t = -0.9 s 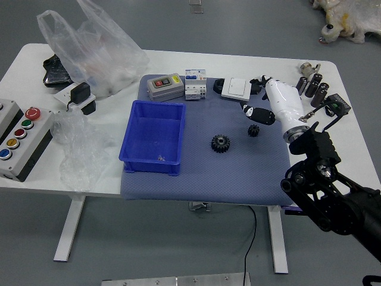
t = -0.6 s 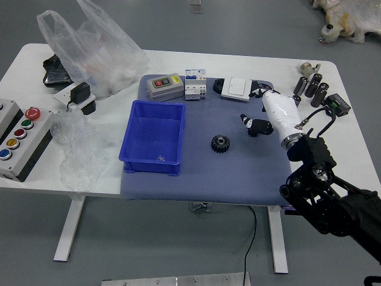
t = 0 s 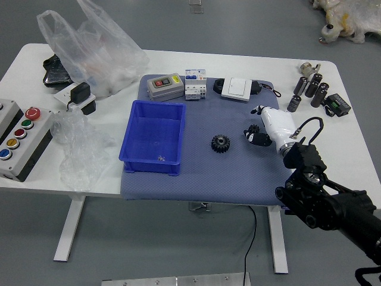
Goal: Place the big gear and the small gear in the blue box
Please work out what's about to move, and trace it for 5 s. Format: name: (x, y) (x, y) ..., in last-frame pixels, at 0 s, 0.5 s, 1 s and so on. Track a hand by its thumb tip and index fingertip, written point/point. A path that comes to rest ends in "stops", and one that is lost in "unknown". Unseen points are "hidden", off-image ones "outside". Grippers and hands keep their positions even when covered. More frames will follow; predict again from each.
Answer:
small black gear: (254, 130) (254, 130) (254, 130) (252, 111) (179, 110) (164, 126) (171, 147) stops
big black gear: (220, 144) (220, 144) (220, 144) (220, 144) (220, 144) hidden hidden (220, 144) (220, 144) (220, 144) (220, 131)
white five-fingered robot hand: (245, 132)/(251, 112) (248, 137)/(253, 120) (248, 134)/(251, 124) (248, 116)/(249, 104) (177, 117)/(174, 101) (164, 132)/(159, 118) (164, 130)/(156, 101) (214, 130)/(217, 97) (209, 148)/(217, 113) (210, 156)/(218, 132) (213, 139)/(218, 119)
bystander's hand: outside outside outside outside outside outside outside (15, 13)/(11, 14) (77, 23)/(80, 24) (156, 17)/(161, 20) outside

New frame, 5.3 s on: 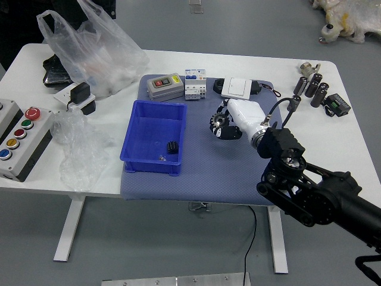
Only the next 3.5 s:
big black gear: (219, 123) (169, 121) (167, 126) (148, 125) (154, 128) stops
white five-fingered robot hand: (214, 129)/(218, 111) (167, 131)/(166, 110) (168, 135)/(167, 114) (177, 119)/(176, 95) (261, 74)/(266, 73) (335, 78)/(336, 80) outside outside

